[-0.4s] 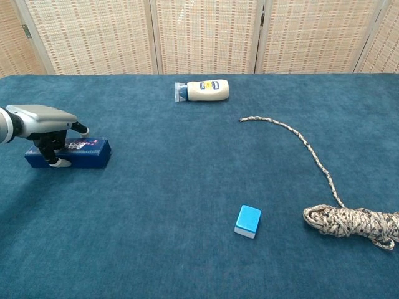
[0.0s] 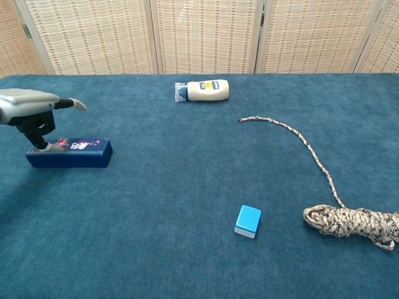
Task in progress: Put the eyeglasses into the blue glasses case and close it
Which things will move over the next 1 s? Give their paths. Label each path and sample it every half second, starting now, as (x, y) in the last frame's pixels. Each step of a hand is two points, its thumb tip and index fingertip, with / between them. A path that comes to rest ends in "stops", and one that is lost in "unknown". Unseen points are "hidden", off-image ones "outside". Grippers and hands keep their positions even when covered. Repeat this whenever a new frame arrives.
five-fingered robot hand: (62, 148)/(85, 108) (11, 120)/(22, 77) outside

